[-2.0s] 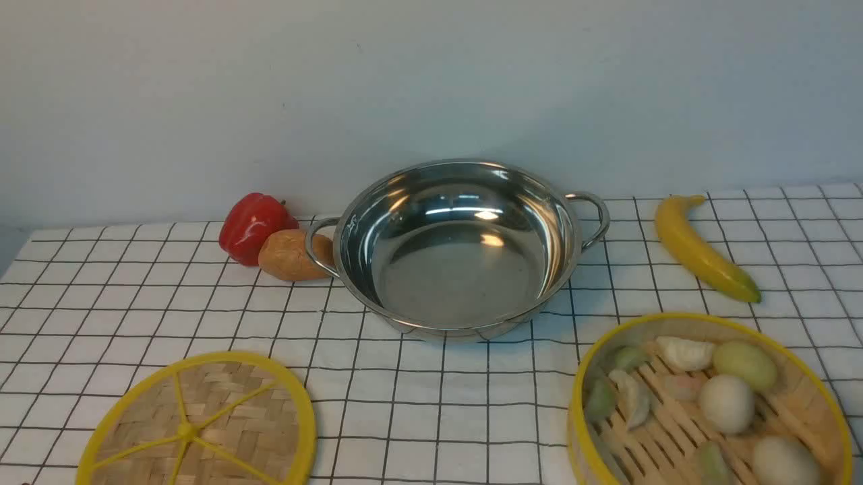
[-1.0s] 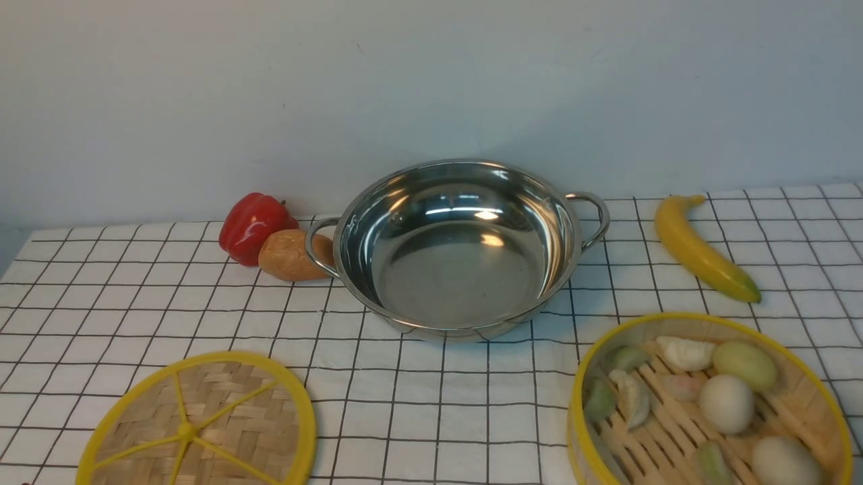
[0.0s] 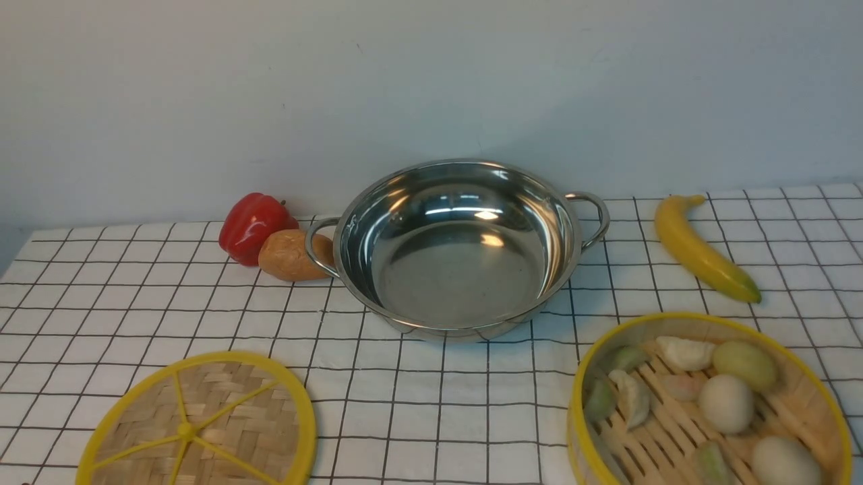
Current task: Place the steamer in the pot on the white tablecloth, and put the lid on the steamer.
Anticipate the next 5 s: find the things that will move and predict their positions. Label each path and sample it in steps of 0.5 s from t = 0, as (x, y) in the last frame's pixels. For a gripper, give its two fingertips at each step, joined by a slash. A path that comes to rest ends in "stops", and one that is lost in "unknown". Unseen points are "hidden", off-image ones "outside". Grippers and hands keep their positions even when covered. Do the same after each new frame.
robot's right gripper: outside outside outside (819, 384)/(852, 380) (664, 428)/(682, 409) (630, 466)/(654, 444) outside/(638, 475) outside outside outside outside

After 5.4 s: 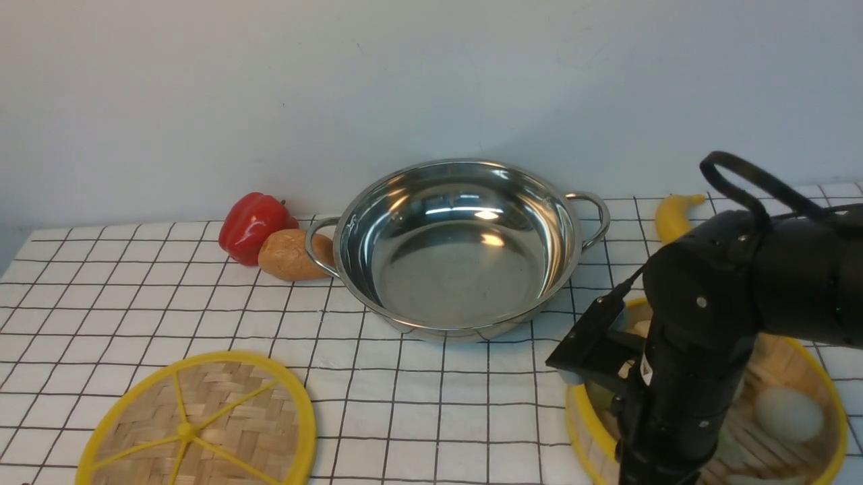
bamboo steamer basket with food: (705, 407) (677, 322) (649, 236) (587, 199) (503, 195) (464, 189) (449, 224) (461, 245) (459, 248) stops
robot's right gripper: outside (662, 476)/(669, 466) (623, 329)/(630, 319) (547, 247)/(551, 237) (457, 252)/(458, 242) (468, 266)/(469, 256) (457, 292)/(457, 282) (469, 317)/(469, 308) (469, 317)/(469, 308) (473, 311)/(471, 278) (483, 272)/(482, 234)

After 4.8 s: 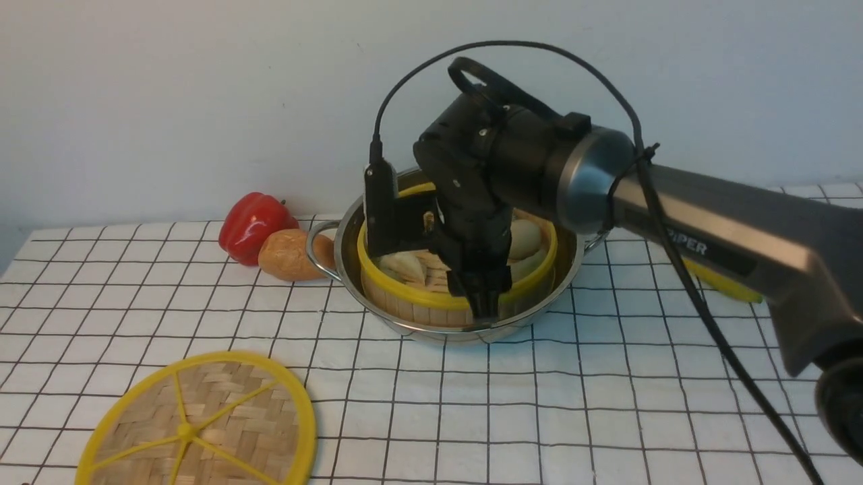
robot's right gripper: (477, 294)/(475, 257) (501, 212)/(509, 177) outside outside outside outside outside outside outside outside outside

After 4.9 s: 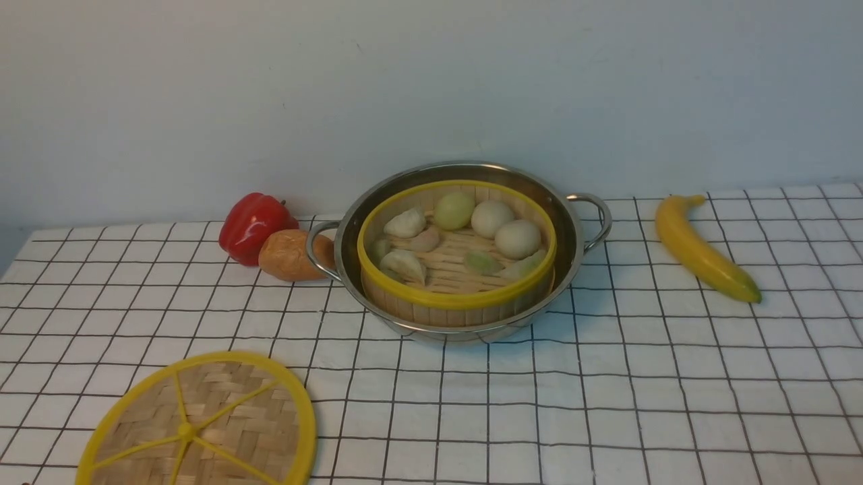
yellow-rimmed woven lid: (194, 439) (194, 439) (194, 439) (194, 439) (194, 439) (194, 439) (184, 417) (190, 364) (336, 207) (430, 197) (444, 206)
robot's left gripper: outside outside outside/(6, 414) outside/(44, 474) (120, 434)/(153, 445) (173, 420)/(201, 430) (183, 432)/(194, 435) (155, 335)/(167, 340) (312, 165)/(321, 172) (410, 169)/(417, 176) (438, 176)/(443, 184)

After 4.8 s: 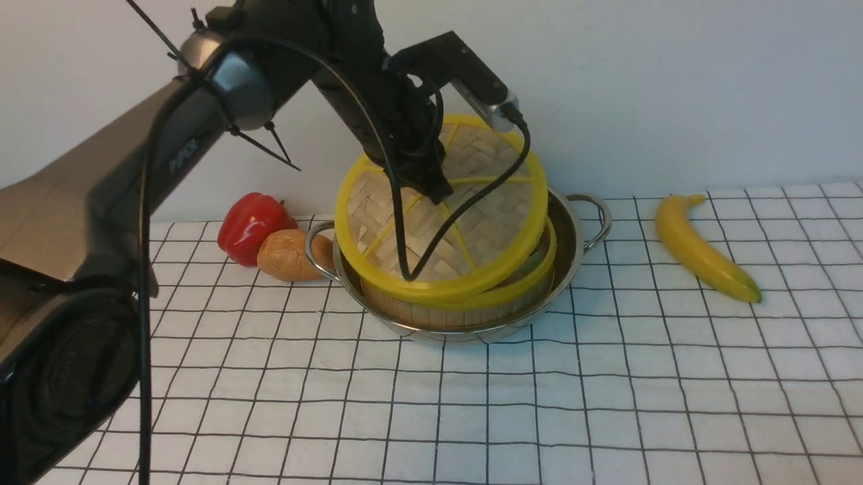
yellow-rimmed woven lid: (441, 207) (450, 202) (450, 208) (452, 217) (455, 230) (458, 232) (461, 230) (463, 227) (456, 238) stops
robot's left gripper: (428, 179)/(434, 187) (439, 173)/(445, 181) (440, 177)/(445, 186) (446, 182)/(451, 190) (451, 195)/(456, 204) (452, 172)/(464, 192) (451, 181)/(463, 200) (450, 179)/(463, 198) (420, 204)/(434, 222) (419, 198)/(433, 216) (392, 119)/(412, 137)

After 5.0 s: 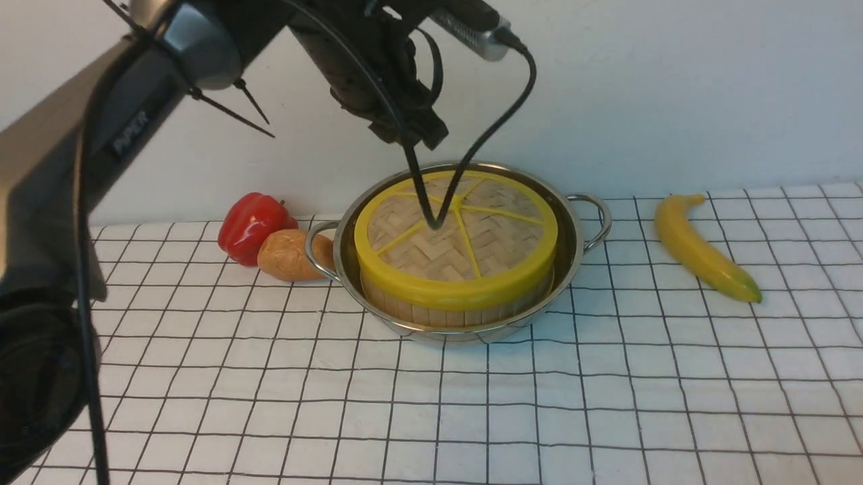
robot's left gripper: (392, 119)/(412, 137) outside outside (114, 26)/(153, 41) outside/(8, 407) outside/(36, 473) outside outside outside outside outside

